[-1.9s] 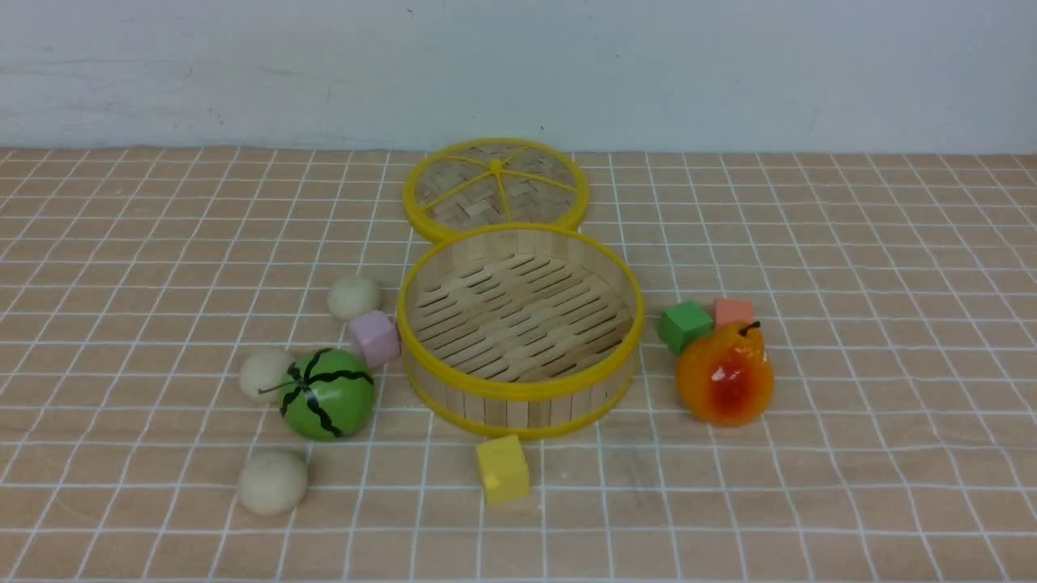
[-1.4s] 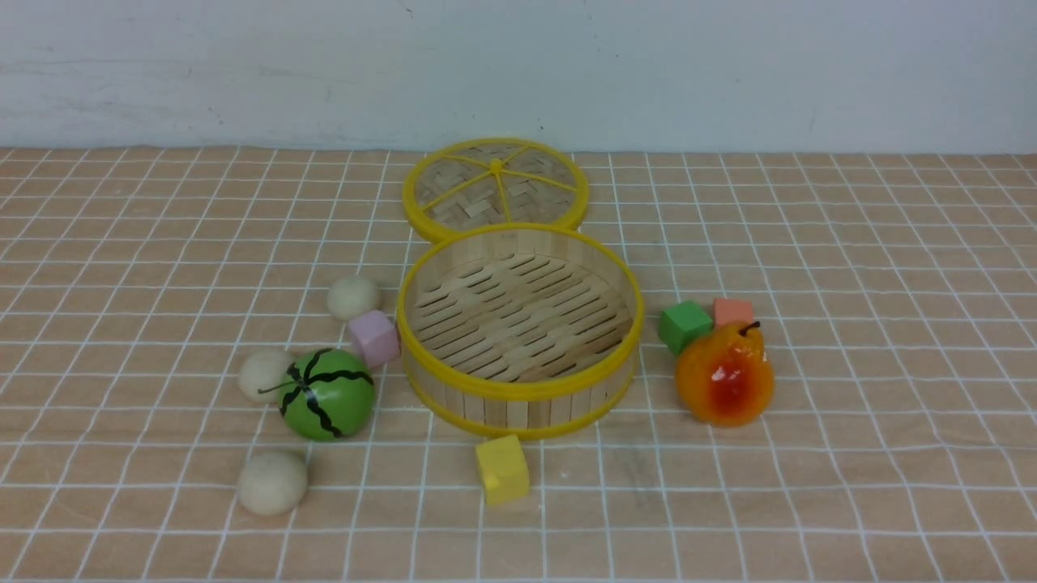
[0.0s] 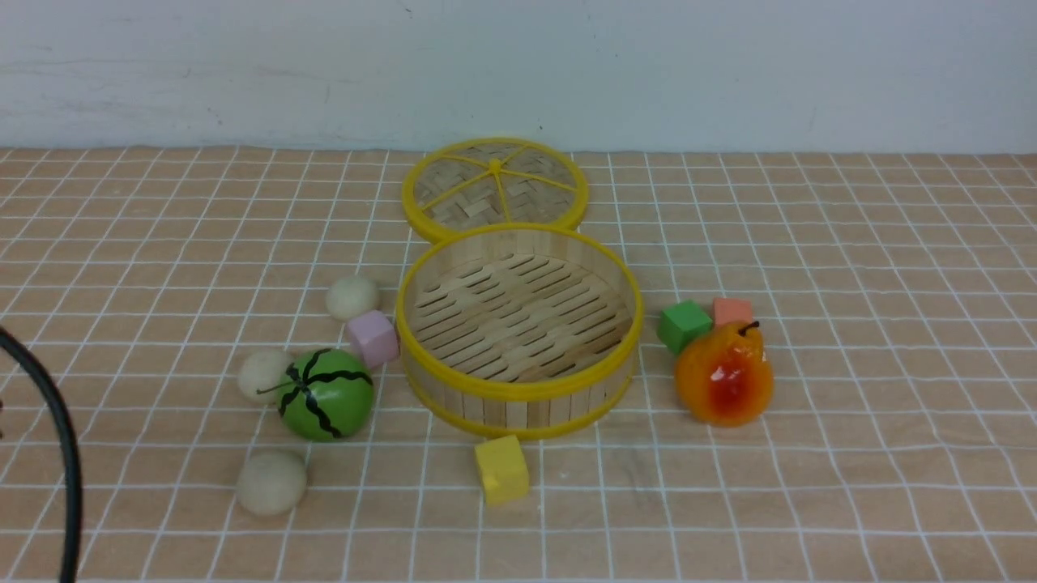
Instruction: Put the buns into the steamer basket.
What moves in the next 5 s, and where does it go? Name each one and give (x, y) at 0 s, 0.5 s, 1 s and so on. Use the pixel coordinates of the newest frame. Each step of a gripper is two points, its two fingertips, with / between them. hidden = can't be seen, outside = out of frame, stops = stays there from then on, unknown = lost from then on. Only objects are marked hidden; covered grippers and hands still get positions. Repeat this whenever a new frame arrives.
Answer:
white bun: (272, 483) (272, 483) (272, 483) (272, 484) (272, 486) (269, 480) (392, 375) (494, 324) (514, 338) stops
robot's left gripper: outside (85, 428)/(125, 414) (234, 418)/(269, 414) (258, 417)/(291, 416) (274, 439)/(306, 438) (285, 456)/(285, 456) (392, 293)/(392, 293) (520, 288)/(522, 288) (496, 295)/(540, 291) (234, 202)/(298, 203) (237, 309)/(268, 303)

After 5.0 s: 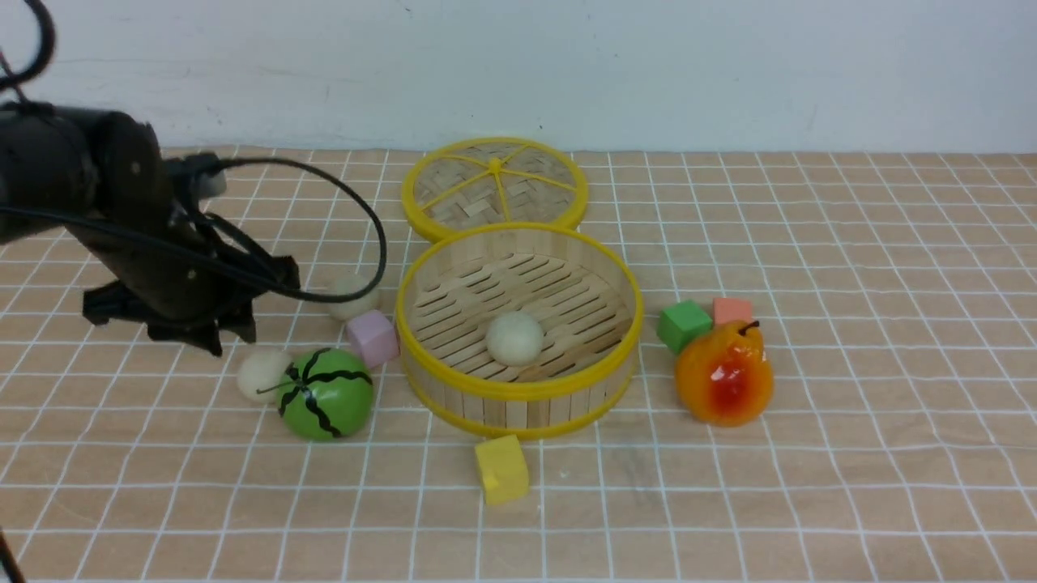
white bun: (267, 376) (267, 376) (261, 368) (416, 264) (536, 311) (580, 331) stops
white bun: (353, 298) (353, 298) (353, 298) (353, 298) (353, 298) (353, 298) (353, 298) (353, 298) (353, 287) (365, 250) (422, 275)
robot's left gripper: (237, 309)/(268, 303) (265, 341)/(293, 333) (274, 326)/(274, 326) (447, 223)/(447, 223) (595, 282)/(595, 282) (583, 291)/(611, 289) (410, 184)/(461, 181) (343, 248)/(374, 240) (357, 263)/(370, 260) (405, 174)/(405, 174) (485, 256)/(488, 255)

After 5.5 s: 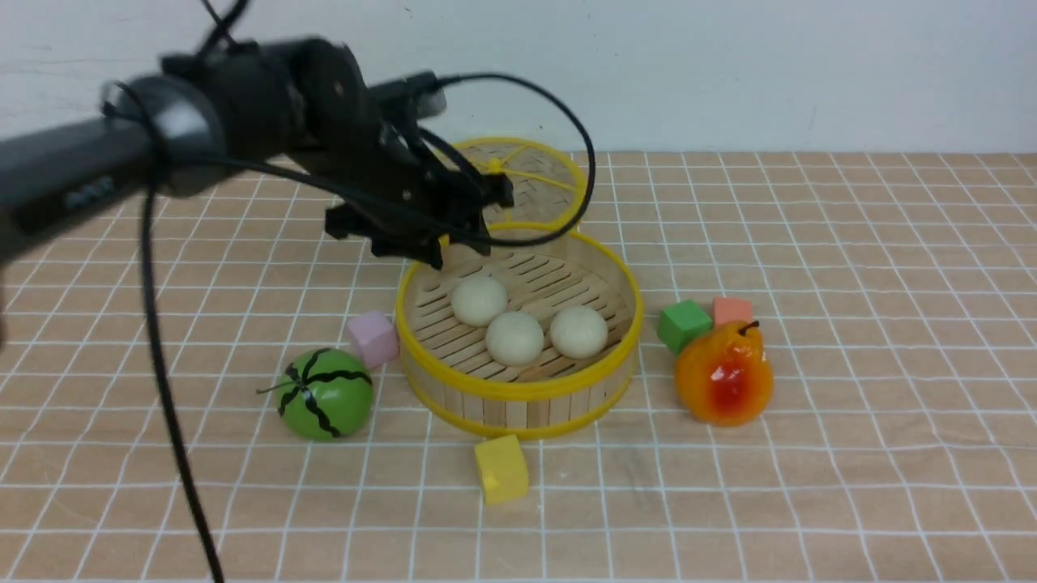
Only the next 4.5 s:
robot's left gripper: (456, 227)/(500, 217) (288, 40)/(349, 32) (94, 238)/(94, 238) (85, 272)/(85, 272) outside outside outside stops

